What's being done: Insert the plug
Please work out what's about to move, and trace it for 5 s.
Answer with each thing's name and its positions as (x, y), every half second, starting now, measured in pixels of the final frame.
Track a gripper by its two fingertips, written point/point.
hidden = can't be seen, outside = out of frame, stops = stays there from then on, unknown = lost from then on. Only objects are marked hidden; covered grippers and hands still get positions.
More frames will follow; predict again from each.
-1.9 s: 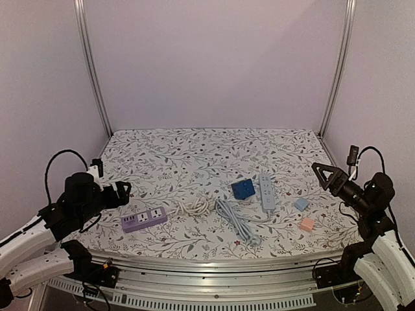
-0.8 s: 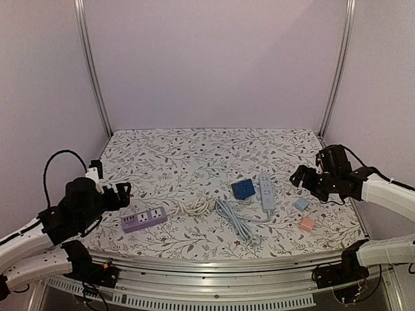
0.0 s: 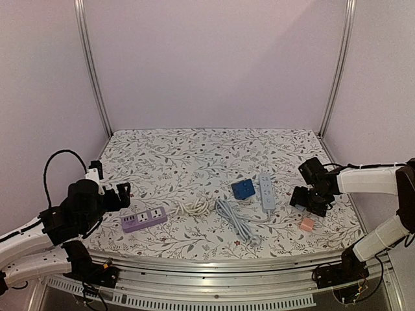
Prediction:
light blue plug adapter: (302, 204) (302, 204) (302, 204) hidden (283, 172) (261, 166) (233, 177) (218, 186) stops
robot's left gripper: (107, 189)/(130, 186) (107, 189)/(130, 187) (106, 189)/(130, 186) (108, 191)/(132, 189) (113, 192)/(137, 191) (136, 184)/(158, 185) (164, 181)/(183, 184) (186, 188)/(203, 192) (205, 186)/(219, 187) (209, 186)/(220, 186) (213, 186)/(218, 186)
robot's right gripper: (293, 203)/(314, 211) (294, 204)/(310, 210) (294, 203)/(309, 208) (291, 192)/(306, 198) (282, 173)/(295, 179) (254, 168)/(268, 169) (224, 180)/(238, 175) (212, 193)/(225, 183) (209, 196)/(222, 185) stops

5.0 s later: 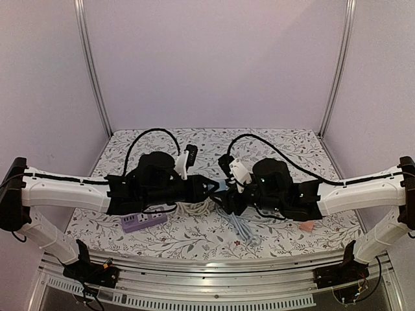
light blue plug adapter: (218, 186) (208, 188) (196, 190) (190, 196) (195, 203) (195, 205) (195, 205) (195, 205) (195, 205) (195, 208) (175, 203)
robot's left gripper: (213, 186)/(218, 186) (206, 187)/(212, 187) (192, 186)/(198, 187) (185, 194)/(190, 196) (192, 202)/(197, 204) (194, 203)/(199, 204) (193, 203)/(201, 206) (191, 203)/(202, 207) (194, 201)/(201, 204) (196, 205)/(201, 207) (174, 198)/(180, 201)
robot's right gripper: (210, 196)/(223, 183) (206, 200)/(226, 180) (206, 204)/(224, 183) (210, 225)/(220, 194) (199, 221)/(207, 190) (197, 213)/(203, 196) (198, 213)/(203, 198) (199, 211)/(204, 197) (197, 214)/(202, 199) (196, 216)/(208, 190) (208, 215)/(227, 186)

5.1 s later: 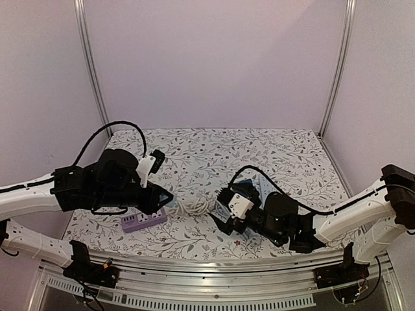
light blue plug adapter: (169, 200) (159, 199) hidden hidden hidden hidden hidden hidden hidden hidden (160, 208)
robot's left gripper: (166, 195)/(172, 198) (153, 194)/(159, 200) (155, 202)/(159, 209) (152, 208)/(154, 215) (156, 209)/(157, 216) (156, 207)/(158, 214) (156, 207)/(158, 214) (157, 210)/(159, 216) (157, 210)/(159, 216) (158, 210)/(161, 215) (161, 207)/(164, 213)
robot's right gripper: (209, 213)/(229, 185) (212, 211)/(231, 184) (215, 206)/(233, 181) (218, 209)/(235, 183) stops

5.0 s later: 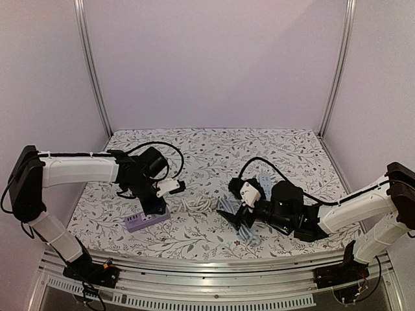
light blue plug adapter: (160, 208) (170, 205) (184, 200) stops
purple power strip: (147, 219) (158, 219) (171, 213) stops
coiled white cord: (198, 205) (206, 200) (217, 196) stops
bundled grey-blue cable: (238, 221) (242, 220) (247, 218) stops
robot's left gripper: (161, 208)/(164, 213) (172, 205)/(176, 210) (185, 198)/(189, 203) (179, 190)/(195, 208) (172, 173)/(193, 187) (127, 171)/(152, 171) (131, 176)/(153, 173) (139, 184)/(160, 182) (135, 181)/(155, 180) stops
robot's right gripper: (218, 210)/(235, 184) (220, 207)/(238, 182) (223, 205)/(242, 180) (224, 203)/(242, 179) (226, 197)/(246, 175) (227, 188)/(251, 170) (236, 184)/(262, 175) (285, 173)/(308, 185) (302, 188)/(322, 205) (298, 196)/(318, 212) (296, 208)/(318, 222)

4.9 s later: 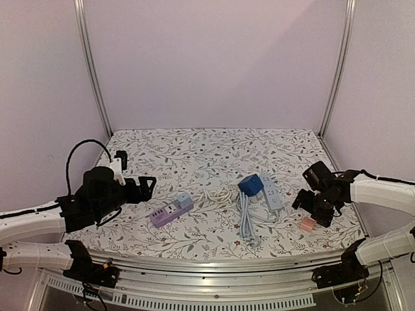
pink plug adapter: (307, 224) (307, 224) (307, 225) (302, 227) (293, 226) (285, 225) (285, 225) (285, 224) (285, 223) (282, 219) (270, 210)
robot's left gripper: (135, 181)/(156, 180) (135, 181)/(156, 180) (134, 182)/(155, 181) (134, 182)/(155, 181) (134, 182)/(155, 181) (134, 182)/(155, 181) (134, 182)/(155, 181) (134, 182)/(155, 182) (134, 182)/(155, 182) (138, 182)/(158, 183) (161, 189)/(178, 196)
robot's right gripper: (296, 207)/(318, 220) (298, 214)/(317, 225) (301, 217)/(314, 224) (296, 217)/(312, 225) (277, 222)/(295, 230) (274, 216)/(298, 222) (276, 217)/(297, 222) (275, 222)/(290, 226) (277, 223)/(290, 225) (281, 222)/(292, 223) (269, 211)/(279, 213)

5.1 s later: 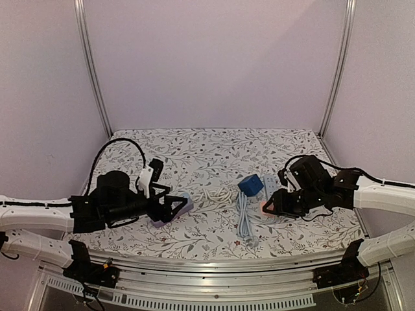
pink plug adapter: (267, 208) (244, 212) (236, 216) (235, 216) (235, 216) hidden hidden (224, 212) (202, 204) (179, 195) hidden
robot's left gripper: (171, 190)/(187, 201) (201, 203)/(216, 227) (219, 204)/(229, 232) (229, 205)/(236, 223) (230, 208)/(235, 223) (229, 207)/(234, 221) (229, 208)/(234, 222) (216, 204)/(223, 217) (198, 198)/(208, 209) (162, 187)/(176, 192) (137, 186)/(150, 183)
robot's right gripper: (264, 210)/(273, 212) (240, 214)/(249, 216) (232, 217)/(241, 218) (228, 219)/(237, 220) (228, 219)/(237, 219) (227, 217)/(237, 218) (228, 219)/(239, 219) (226, 207)/(249, 207) (235, 181)/(260, 183) (236, 162)/(261, 167) (235, 166)/(259, 170)

